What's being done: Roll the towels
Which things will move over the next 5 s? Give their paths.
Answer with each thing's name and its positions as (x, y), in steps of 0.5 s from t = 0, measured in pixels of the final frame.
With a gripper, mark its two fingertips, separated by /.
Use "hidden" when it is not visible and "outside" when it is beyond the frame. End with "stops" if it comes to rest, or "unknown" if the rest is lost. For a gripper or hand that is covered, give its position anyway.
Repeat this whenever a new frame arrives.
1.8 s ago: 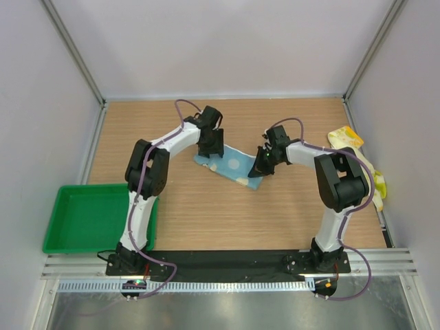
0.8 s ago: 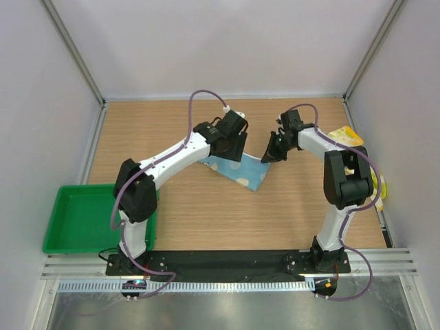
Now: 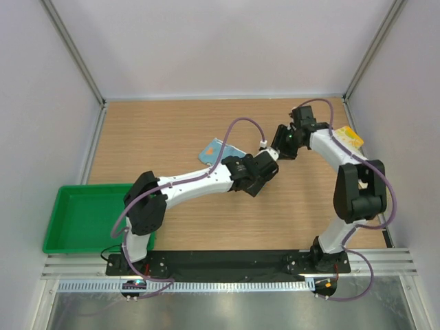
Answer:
robot's left gripper: (241, 179)/(253, 188) (254, 185)/(264, 194) (255, 188)/(263, 196) (258, 187)/(258, 187) (253, 192)/(253, 192) (251, 186)/(251, 186) (248, 190)/(248, 190) (250, 188)/(250, 188) (243, 187)/(243, 187) (236, 195)/(236, 195) (235, 195)/(235, 195)
robot's right gripper: (268, 153)/(277, 158) (296, 152)/(306, 158) (297, 155)/(308, 161) (290, 155)/(301, 162) (266, 168)/(276, 177) (267, 173)/(269, 174) (266, 161)/(280, 170) (275, 145)/(290, 154) (266, 157)/(271, 160) (254, 164)/(254, 164) (250, 174)/(250, 174)

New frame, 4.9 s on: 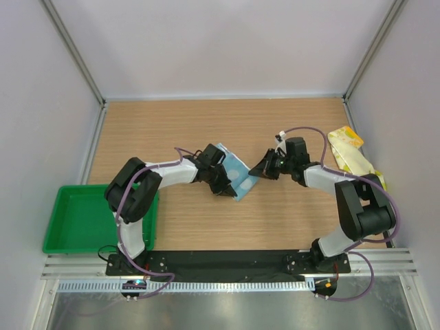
blue polka-dot towel: (232, 172) (232, 172) (232, 172) (230, 172) (226, 172) (224, 172) stops
robot's left gripper: (235, 195)/(235, 195) (236, 195)/(236, 195) (236, 195)/(236, 195) (235, 195)/(235, 195) (230, 197)/(231, 196) (216, 197)/(219, 197) (244, 188)/(246, 189) (247, 189)/(248, 189) (239, 186)/(240, 186) (237, 186)/(237, 186) (236, 186)/(236, 186)
robot's right gripper: (250, 173)/(250, 173) (253, 175)/(253, 175) (254, 163)/(255, 164) (254, 181)/(254, 181) (254, 180)/(254, 180) (253, 179)/(253, 179) (252, 179)/(252, 179) (251, 178)/(251, 178) (250, 177)/(250, 177) (248, 169)/(254, 174) (241, 183)/(249, 189)

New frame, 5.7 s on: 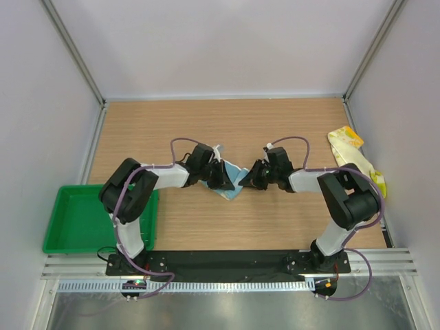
robot's left gripper: (234, 188)/(234, 188) (234, 201)/(234, 202) (243, 195)/(252, 200) (241, 199)/(250, 205) (240, 197)/(249, 203) (244, 201)/(245, 201) (246, 203)/(247, 204) (239, 201)/(240, 201) (243, 203)/(244, 203) (244, 203)/(245, 203) (238, 199)/(238, 199)
robot's right gripper: (241, 184)/(241, 184) (248, 183)/(249, 184) (250, 187)/(251, 187) (250, 183)/(251, 183) (247, 184)/(248, 184) (244, 185)/(247, 186) (242, 173)/(255, 178) (256, 175)/(263, 177) (273, 172)/(274, 173) (261, 172)/(261, 172) (247, 176)/(247, 176)

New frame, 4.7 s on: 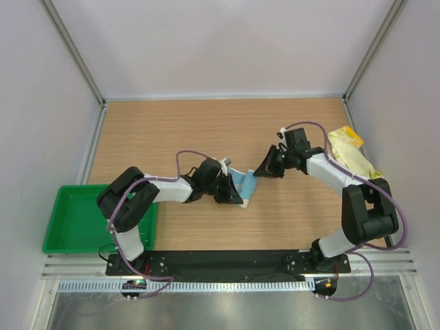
blue polka-dot towel: (230, 184) (226, 183) (225, 182) (223, 180) (223, 177) (223, 177) (223, 177) (226, 178) (235, 181) (241, 185) (238, 182)
robot's left gripper: (241, 202)/(242, 201) (237, 199)/(237, 199) (234, 198)/(235, 197) (221, 195)/(229, 195) (231, 192)/(240, 197) (228, 194)/(236, 200) (228, 195)/(233, 198) (234, 195)/(237, 197) (242, 200)/(244, 202) (246, 200)/(249, 200) (244, 196)/(246, 195)
robot's right gripper: (255, 174)/(255, 174) (241, 179)/(241, 179) (237, 181)/(237, 181) (236, 180)/(236, 180) (235, 181)/(235, 181) (235, 181)/(235, 181) (235, 180)/(235, 180) (242, 177)/(243, 177) (270, 162)/(274, 164) (271, 166)/(278, 170) (253, 180)/(262, 186)

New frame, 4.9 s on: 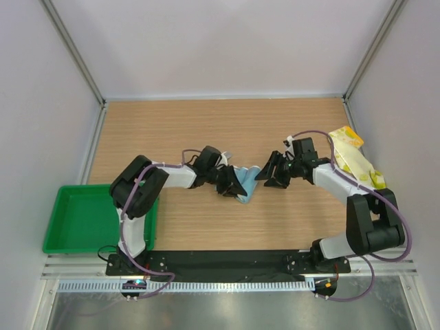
blue polka-dot towel: (239, 182) (235, 182) (234, 181) (232, 180) stops
robot's left gripper: (245, 196)/(246, 195) (240, 195)/(242, 193) (237, 195)/(240, 192) (224, 191)/(232, 187) (228, 182)/(238, 185) (233, 186)/(242, 191) (231, 189)/(242, 196) (228, 190)/(240, 196) (229, 188)/(235, 191) (233, 185)/(237, 187) (232, 186)/(236, 187)
robot's right gripper: (256, 178)/(264, 184) (245, 182)/(254, 188) (243, 183)/(247, 186) (242, 182)/(246, 185) (237, 182)/(241, 184) (235, 183)/(238, 184) (234, 183)/(238, 185) (232, 180)/(236, 181) (231, 173)/(238, 175) (252, 161)/(264, 167) (270, 151)/(282, 159)

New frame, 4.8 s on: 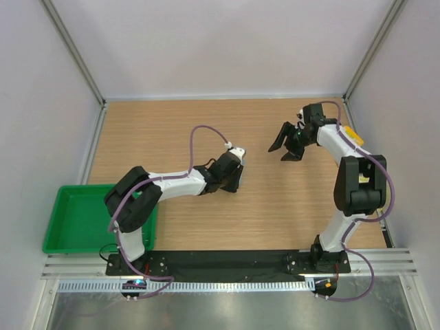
blue polka-dot towel: (230, 177) (233, 178) (232, 179) (229, 179) (227, 179) (225, 179) (224, 179) (223, 180) (209, 182) (186, 187) (162, 191)
robot's left gripper: (232, 185)/(237, 187) (235, 188)/(239, 189) (233, 189)/(236, 188) (226, 191)/(227, 188) (224, 191)/(225, 188) (223, 190)/(224, 188) (221, 189)/(222, 187) (221, 189)/(222, 187) (213, 186)/(215, 184) (186, 179)/(195, 175) (128, 177)/(144, 171)
robot's right gripper: (269, 151)/(281, 159) (267, 163)/(278, 172) (249, 169)/(259, 177) (235, 174)/(245, 181) (230, 176)/(240, 182) (225, 177)/(232, 181) (220, 177)/(229, 182) (223, 180)/(227, 182) (218, 178)/(222, 179) (211, 165)/(215, 167) (166, 183)/(171, 183)

